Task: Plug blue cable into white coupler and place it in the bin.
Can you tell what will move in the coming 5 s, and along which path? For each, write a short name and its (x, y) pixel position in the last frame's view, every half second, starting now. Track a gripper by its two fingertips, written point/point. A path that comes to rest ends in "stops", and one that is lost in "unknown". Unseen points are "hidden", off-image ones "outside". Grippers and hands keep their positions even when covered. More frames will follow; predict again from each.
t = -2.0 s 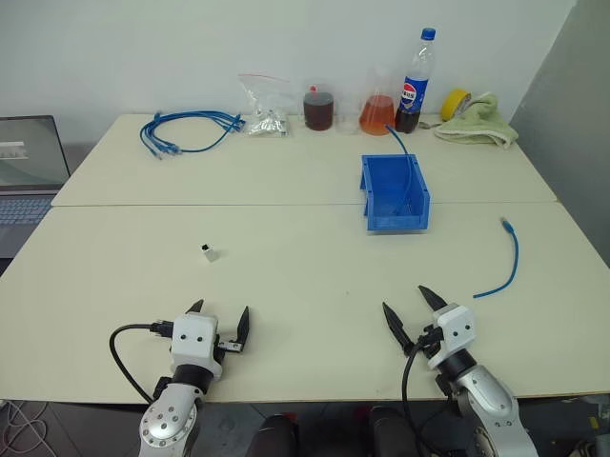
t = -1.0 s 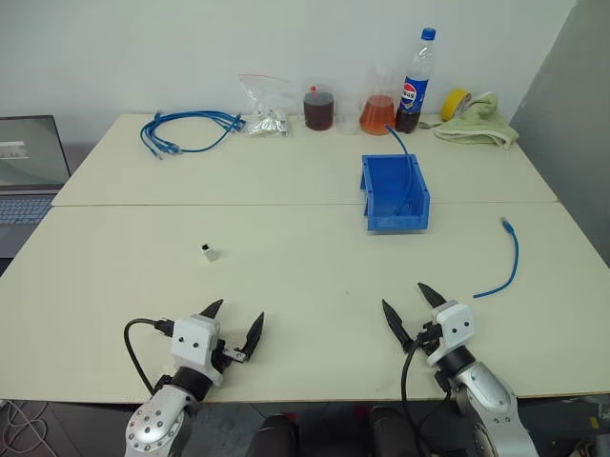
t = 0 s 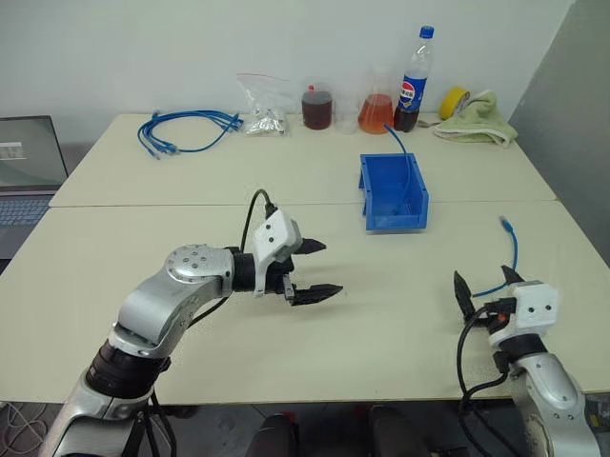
short blue network cable: (512, 263) (514, 263) (516, 264) (494, 272) (434, 291) (373, 307) (369, 306) (369, 306) (369, 306) (369, 306) (371, 300)
left gripper: (327, 247)/(343, 288) (336, 248)/(351, 290) (345, 249)/(359, 292) (330, 264)/(343, 306) (284, 300)/(296, 342) (253, 323)/(267, 364) (264, 314)/(279, 355) (266, 308)/(282, 347) (299, 302)/(315, 342) (293, 305)/(310, 344) (299, 304)/(312, 332)
right gripper: (456, 270)/(502, 266) (480, 262)/(512, 258) (505, 254)/(521, 251) (485, 258)/(489, 256) (403, 281)/(404, 276) (346, 308)/(346, 305) (345, 307)/(342, 293) (367, 316)/(363, 268) (372, 366)/(382, 316) (372, 360)/(385, 310) (369, 356)/(382, 307)

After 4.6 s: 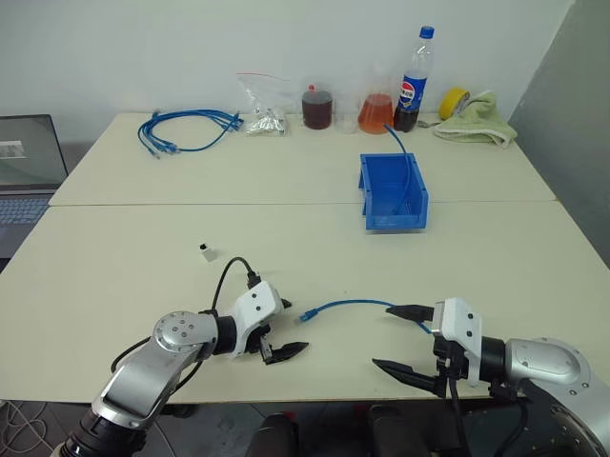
short blue network cable: (369, 306) (372, 298) (374, 291) (394, 272) (416, 265) (417, 271) (416, 273) (417, 275) (420, 273) (425, 271) (429, 270)
left gripper: (293, 305)/(310, 344) (301, 304)/(312, 329) (309, 303)/(315, 314) (320, 287)/(323, 294) (328, 282)/(332, 291) (327, 288)/(331, 296) (326, 290)/(330, 301) (327, 292)/(332, 308) (321, 294)/(329, 328) (310, 282)/(324, 326) (248, 278)/(278, 309)
right gripper: (372, 360)/(385, 310) (368, 355)/(381, 306) (364, 350)/(377, 301) (358, 339)/(372, 297) (344, 316)/(359, 284) (332, 300)/(344, 273) (329, 296)/(338, 277) (332, 293)/(336, 282) (336, 289)/(338, 282) (341, 287)/(343, 279) (346, 286)/(348, 278)

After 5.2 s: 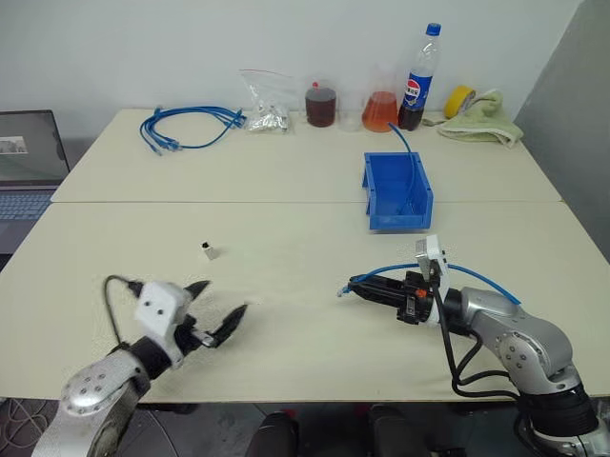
short blue network cable: (431, 270) (427, 269) (424, 268) (423, 268) (422, 268) (422, 268) (422, 267) (427, 270) (435, 279) (435, 284) (432, 283)
small white coupler: (209, 251) (207, 251) (206, 250) (206, 250) (206, 250) (205, 250) (205, 250) (239, 269) (283, 299) (293, 307) (294, 308)
left gripper: (210, 281)/(248, 304) (190, 269)/(228, 288) (171, 257)/(208, 273) (181, 247)/(214, 264) (189, 242)/(219, 259) (198, 242)/(223, 256) (208, 244)/(223, 253) (248, 266)/(255, 276) (296, 299)/(298, 312) (306, 307)/(307, 320) (307, 308)/(308, 322)
right gripper: (348, 286)/(351, 278) (345, 286)/(347, 278) (342, 286)/(344, 278) (341, 285)/(343, 277) (340, 284)/(342, 276) (340, 284)/(342, 276) (340, 283)/(342, 276) (343, 287)/(345, 279) (348, 299)/(350, 292) (347, 304)/(349, 297) (345, 305)/(347, 297)

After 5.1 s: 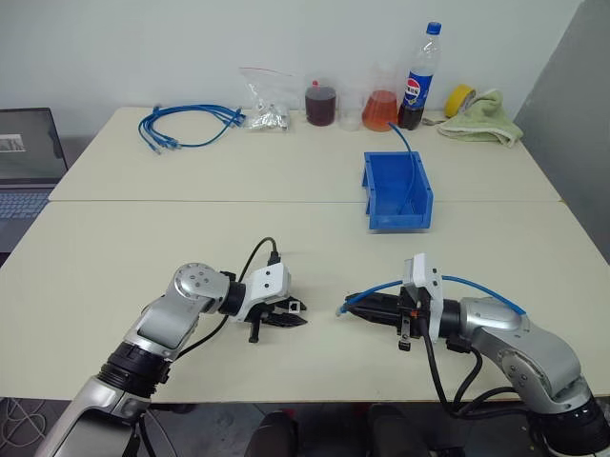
short blue network cable: (431, 283) (401, 273) (372, 263) (364, 264) (362, 264) (358, 263) (356, 263) (352, 264) (348, 265) (344, 267) (341, 269)
right gripper: (344, 306)/(346, 297) (324, 301)/(325, 292) (304, 296)/(303, 288) (299, 299)/(299, 290) (298, 300)/(298, 292) (296, 300)/(296, 292) (295, 301)/(295, 293) (292, 303)/(292, 296) (291, 305)/(291, 297) stops

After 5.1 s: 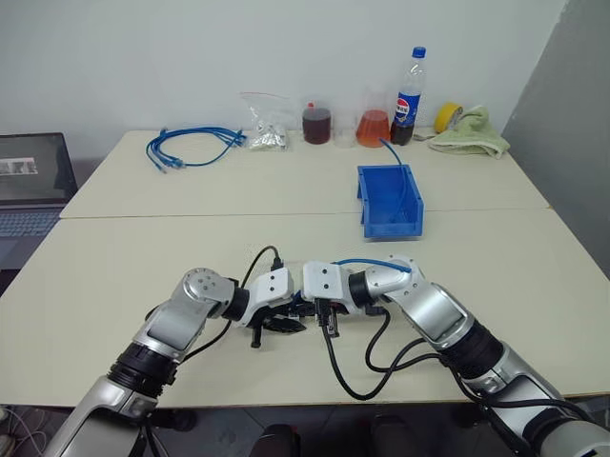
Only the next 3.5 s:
short blue network cable: (340, 269) (337, 273) (334, 275) (343, 270) (414, 225) (445, 199) (431, 187) (413, 181)
small white coupler: (294, 315) (291, 319) (290, 322) (291, 323) (330, 260) (365, 223) (377, 217) (380, 209)
left gripper: (305, 315)/(307, 328) (303, 318)/(305, 332) (301, 321)/(304, 334) (291, 304)/(298, 333) (293, 270)/(306, 303) (311, 233)/(328, 267) (331, 221)/(349, 254) (343, 214)/(362, 247)
right gripper: (289, 308)/(289, 301) (287, 313)/(287, 305) (285, 316)/(285, 308) (287, 314)/(288, 305) (339, 246)/(341, 239) (386, 199)/(391, 192) (411, 172)/(420, 165) (427, 154)/(454, 141)

